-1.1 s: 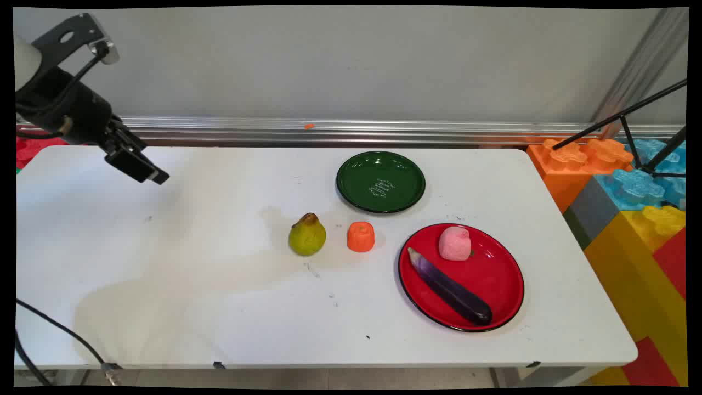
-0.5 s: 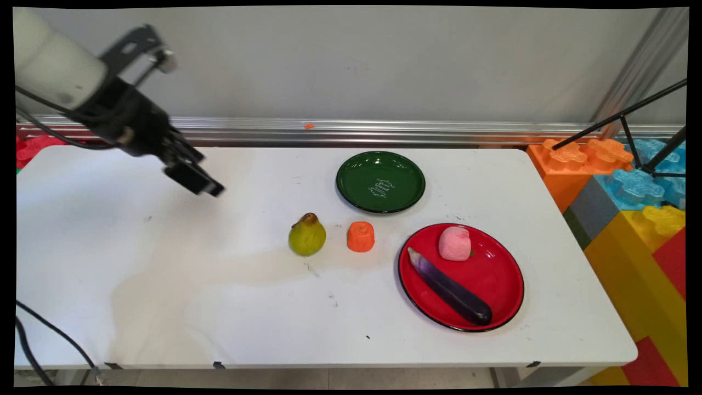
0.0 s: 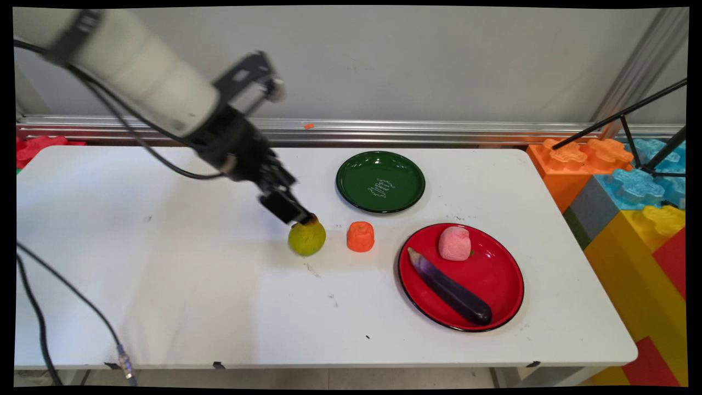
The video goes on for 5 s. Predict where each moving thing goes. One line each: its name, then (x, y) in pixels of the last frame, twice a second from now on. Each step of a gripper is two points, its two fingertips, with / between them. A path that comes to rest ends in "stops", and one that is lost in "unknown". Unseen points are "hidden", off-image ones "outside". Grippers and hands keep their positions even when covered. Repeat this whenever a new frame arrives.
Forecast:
purple eggplant: (450, 289) (450, 289) (450, 289) (450, 289) (450, 289) (450, 289) (450, 289) (452, 287) (465, 273) (447, 256) (389, 242)
black robot gripper: (307, 221)/(293, 182) (373, 260)/(367, 215) (412, 289)/(416, 241) (429, 301)/(440, 254) (434, 305)/(449, 260) (435, 307)/(453, 265) (438, 304)/(453, 272) (445, 297)/(453, 278) (458, 285)/(466, 264) (444, 268)/(450, 247) (389, 255)/(393, 234)

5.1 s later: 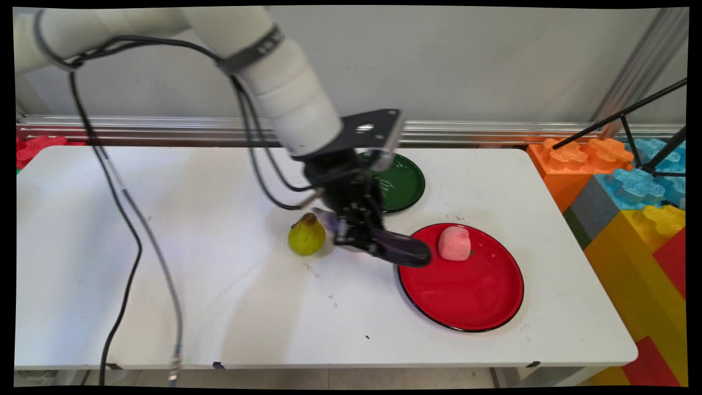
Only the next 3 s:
purple eggplant: (373, 238) (320, 243) (284, 254) (271, 266) (273, 277) (278, 283) (279, 292)
black robot gripper: (374, 251)/(378, 230) (318, 255)/(325, 235) (280, 266)/(290, 247) (268, 279)/(278, 260) (269, 289)/(280, 270) (274, 296)/(284, 276) (274, 308)/(293, 275)

